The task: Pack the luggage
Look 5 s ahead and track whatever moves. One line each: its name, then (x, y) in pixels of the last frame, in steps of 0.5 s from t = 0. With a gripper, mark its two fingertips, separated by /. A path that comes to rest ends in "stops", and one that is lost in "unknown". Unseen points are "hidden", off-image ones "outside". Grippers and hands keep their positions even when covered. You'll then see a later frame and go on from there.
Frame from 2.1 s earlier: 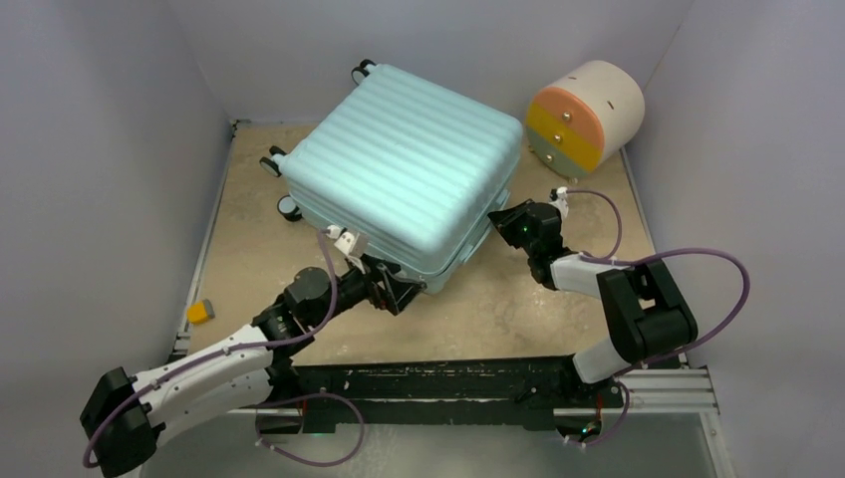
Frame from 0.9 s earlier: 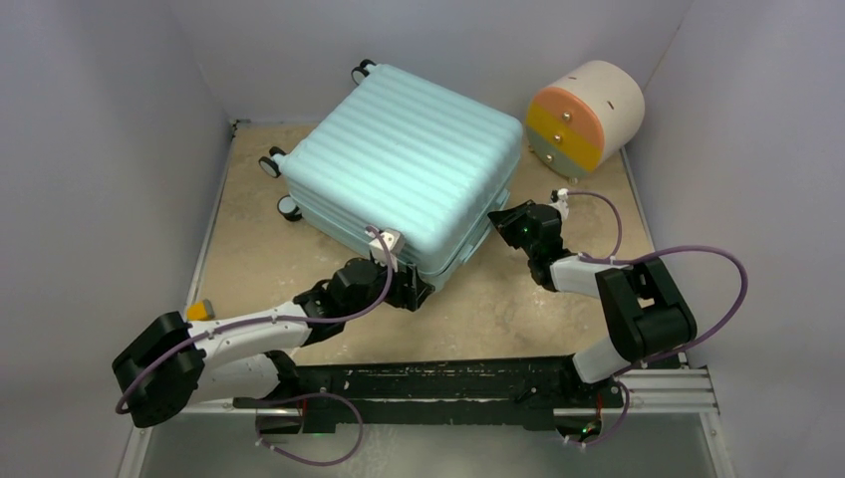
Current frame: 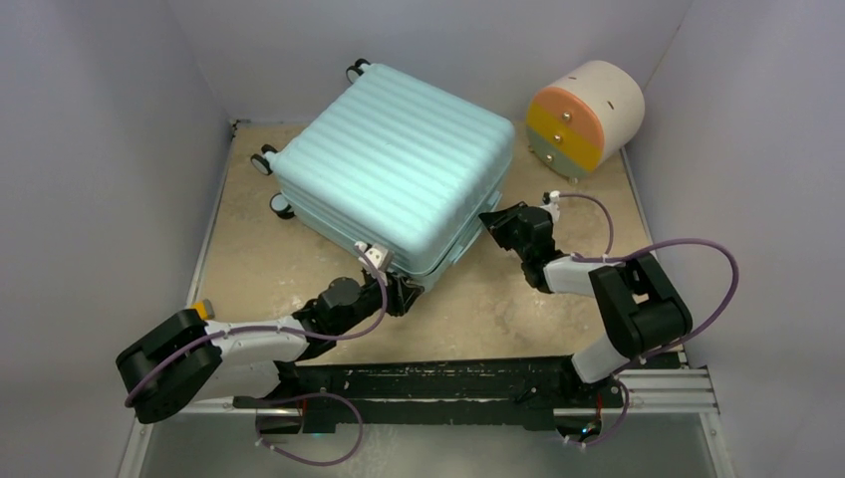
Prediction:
light blue suitcase: (392, 176) (387, 176) (380, 176) (377, 176) (375, 176) (375, 176) (379, 176) (382, 176) (378, 184) stops
robot's left gripper: (411, 277)/(422, 284) (406, 278)/(413, 282) (400, 280)/(401, 281) (399, 287)/(400, 288) (410, 289)/(411, 290) (431, 277)/(432, 278) (452, 269)/(453, 270) (447, 279)/(448, 280) (469, 285)/(494, 305) (430, 256)/(461, 279) (381, 223)/(421, 236)
robot's right gripper: (477, 219)/(480, 223) (472, 219)/(475, 223) (465, 221)/(468, 225) (461, 222)/(464, 226) (460, 221)/(463, 225) (461, 222)/(463, 226) (472, 215)/(474, 219) (469, 219)/(471, 224) (457, 241)/(462, 246) (453, 275)/(470, 273) (417, 307)/(426, 293)

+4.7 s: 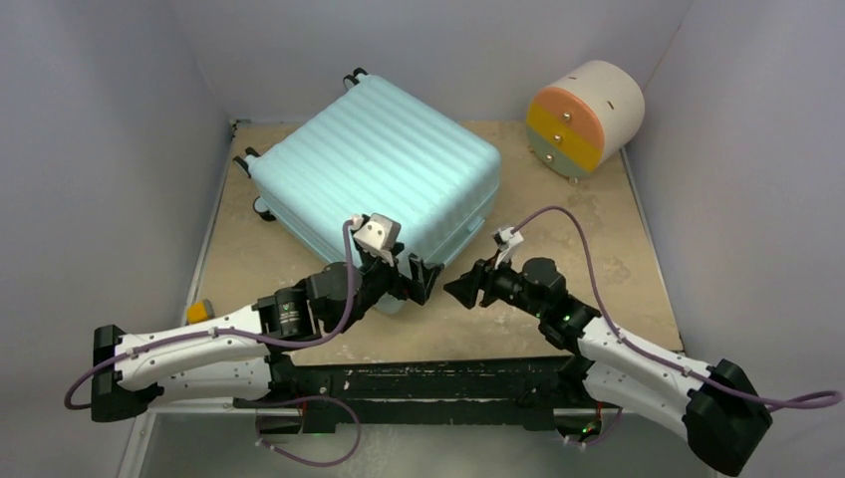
robot's left gripper: (404, 241)/(441, 261) (379, 223)/(419, 235) (369, 227)/(408, 239) (360, 233)/(400, 243) (352, 237)/(391, 245) stops
robot's right gripper: (444, 286)/(459, 277) (411, 305)/(419, 291) (398, 298)/(408, 284) (396, 294)/(397, 292) (391, 297)/(398, 288) (392, 295)/(394, 294) (390, 305)/(392, 301) (400, 305)/(405, 297) (389, 295)/(397, 280) (384, 296)/(397, 281) (405, 301)/(420, 288)

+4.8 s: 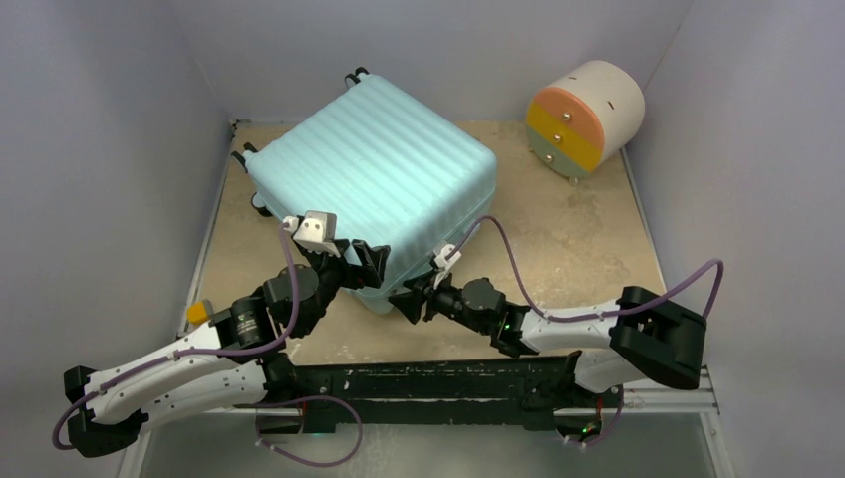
robot's right gripper: (390, 296)/(403, 282) (406, 302)/(421, 288) (388, 303)/(402, 290) (410, 290)/(421, 283) (396, 304)/(410, 289) (387, 299)/(403, 286) (403, 294)/(413, 287) (396, 302)/(411, 288) (411, 286)/(424, 272) (401, 302)/(409, 290) (394, 298)/(403, 286)

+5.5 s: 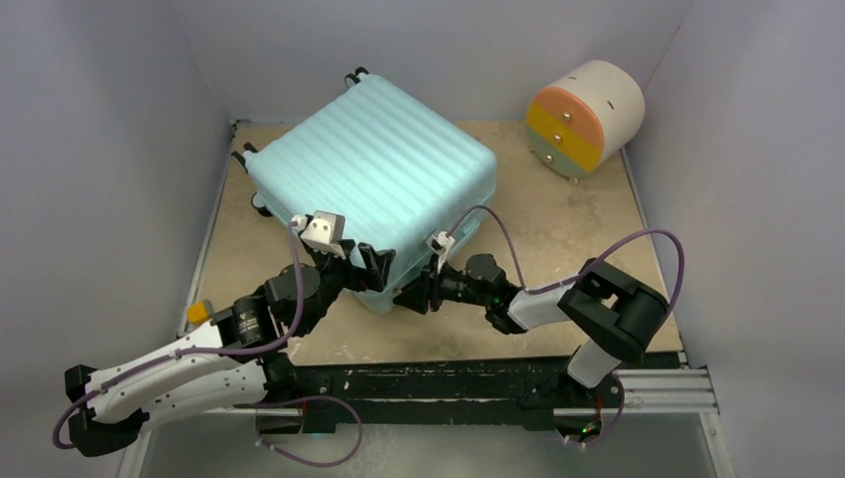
robot's left gripper: (355, 240)/(394, 250) (357, 239)/(395, 249) (351, 239)/(389, 246) (348, 238)/(386, 241) (342, 247)/(380, 247) (330, 257)/(368, 256) (345, 290)/(381, 287) (366, 280)/(401, 280) (359, 274)/(384, 269) (369, 275)/(379, 272) (352, 265)/(372, 261)
robot's right gripper: (393, 298)/(398, 291) (392, 295)/(392, 295) (398, 290)/(398, 290) (419, 274)/(419, 274) (427, 266)/(427, 266) (449, 245)/(449, 245) (448, 244)/(448, 244) (441, 242)/(441, 242) (433, 244)/(433, 244) (434, 243)/(434, 243) (413, 262)/(413, 262)

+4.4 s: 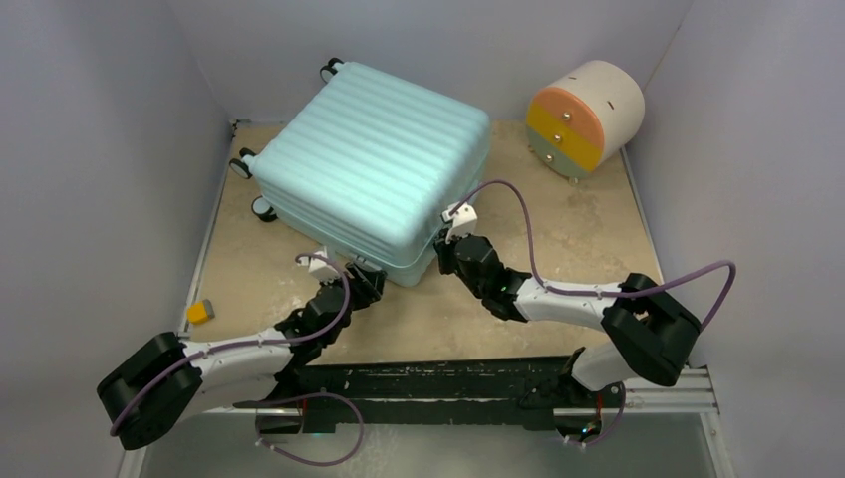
robot's left gripper: (366, 275)/(381, 270) (361, 270)/(377, 267) (333, 253)/(368, 247) (336, 249)/(372, 243) (319, 250)/(356, 241) (315, 253)/(351, 243) (303, 249)/(341, 240) (309, 247)/(348, 241) (300, 247)/(339, 240) (318, 241)/(356, 231) (337, 242)/(375, 241)
robot's right gripper: (434, 243)/(434, 243) (421, 257)/(421, 257) (425, 255)/(425, 255) (442, 235)/(442, 235) (470, 201)/(470, 201) (481, 185)/(481, 185) (489, 193)/(510, 196) (454, 205)/(474, 211) (450, 218)/(462, 223) (456, 226)/(457, 227) (447, 238)/(448, 238)

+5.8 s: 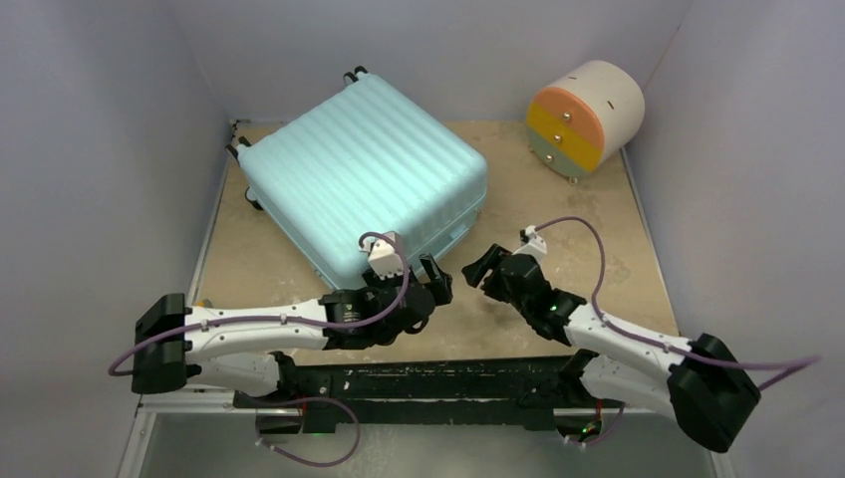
robot's left gripper: (410, 284)/(449, 275) (424, 295)/(451, 268) (415, 280)/(451, 265) (309, 210)/(352, 194) (263, 214)/(302, 190) (279, 223)/(310, 200) (293, 197)/(323, 183) (289, 193)/(322, 180) (274, 212)/(308, 191) (285, 218)/(318, 202) (273, 236)/(310, 227)
robot's right gripper: (465, 269)/(485, 278) (496, 252)/(521, 256) (498, 252)/(527, 255) (466, 155)/(499, 154) (442, 122)/(471, 121) (435, 142)/(458, 141) (450, 156)/(468, 154) (450, 161)/(468, 159) (444, 159)/(472, 160) (433, 155)/(456, 153) (427, 179)/(447, 177)

